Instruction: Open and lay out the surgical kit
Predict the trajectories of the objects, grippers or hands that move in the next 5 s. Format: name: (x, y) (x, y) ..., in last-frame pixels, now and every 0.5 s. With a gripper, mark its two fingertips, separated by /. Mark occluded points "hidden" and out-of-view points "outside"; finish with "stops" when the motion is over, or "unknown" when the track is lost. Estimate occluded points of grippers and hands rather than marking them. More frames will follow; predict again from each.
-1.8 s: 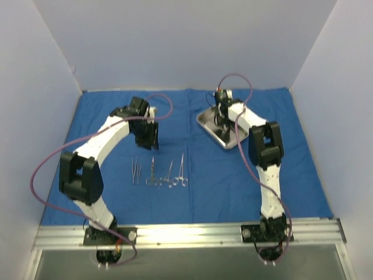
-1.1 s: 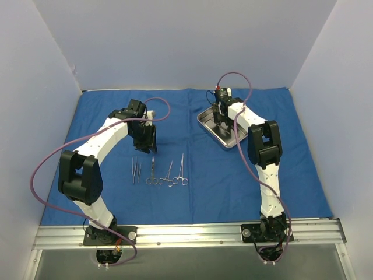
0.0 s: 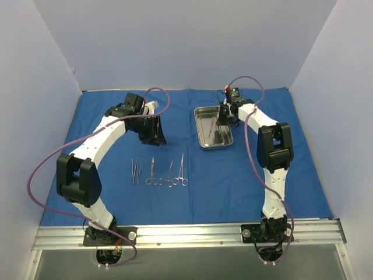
long steel tweezers: (221, 131) (191, 114) (186, 115) (185, 116) (180, 118) (158, 140) (137, 161) (128, 170) stops
left gripper: (158, 146)/(166, 143) (181, 134)/(186, 129) (189, 129)/(193, 124) (190, 130)/(193, 126) (186, 132)/(188, 130) (161, 152)/(163, 149) (137, 171)/(139, 169) (126, 179)/(129, 177) (123, 178)/(131, 177) (128, 159)/(137, 158) (134, 147)/(142, 146)
right gripper: (218, 124)/(220, 125) (190, 113)/(191, 116) (185, 113)/(186, 116) (184, 114)/(186, 117) (183, 115)/(186, 118) (189, 121)/(197, 125) (194, 127)/(208, 133) (199, 128)/(215, 134) (200, 125)/(216, 132) (201, 120)/(216, 127) (202, 124)/(212, 130)

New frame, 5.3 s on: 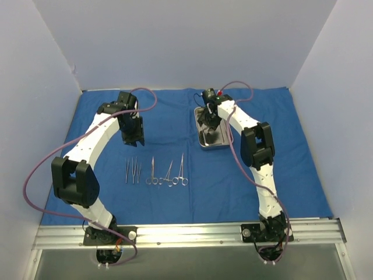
left gripper: (136, 146)/(143, 146) (133, 146)/(141, 145) (130, 145)/(138, 143) (125, 144)/(134, 142) stops
right gripper: (199, 125)/(209, 131) (199, 126)/(208, 131) (199, 126)/(208, 131) (202, 128)/(209, 130) (200, 123)/(204, 125) (198, 124)/(203, 125) (200, 130)/(204, 131) (202, 125)/(207, 128) (202, 121)/(209, 124) (201, 128)/(209, 131) (203, 130)/(209, 133)

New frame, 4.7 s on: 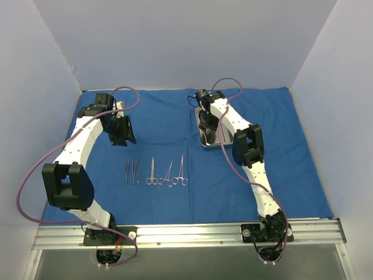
flat steel scalpel handle: hidden hidden hidden hidden (210, 134) (186, 123) (178, 124) (164, 131) (130, 152) hidden hidden
left gripper: (127, 146)/(136, 143) (126, 145)/(135, 143) (128, 144)/(137, 141) (135, 142)/(143, 137) (141, 139)/(148, 133) (163, 132)/(168, 125) (174, 129)/(179, 122) (163, 129)/(167, 126) (129, 148)/(131, 147) (114, 160)/(116, 160) (114, 165)/(116, 165)
right gripper: (201, 130)/(209, 133) (204, 131)/(209, 133) (206, 130)/(210, 131) (208, 130)/(210, 131) (209, 130)/(211, 131) (187, 133)/(189, 135) (180, 138)/(182, 139) (180, 137)/(190, 137) (191, 142)/(205, 142) (199, 145)/(214, 145) (203, 144)/(217, 144)

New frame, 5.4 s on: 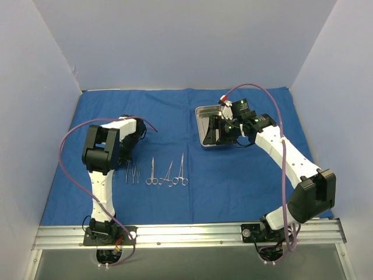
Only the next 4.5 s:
left gripper: (116, 167)/(118, 167) (115, 171)/(119, 170) (118, 172)/(124, 173) (118, 168)/(126, 172) (116, 166)/(126, 168) (116, 167)/(125, 167) (116, 170)/(123, 170) (118, 171)/(121, 171) (112, 165)/(122, 163) (105, 157)/(123, 154)

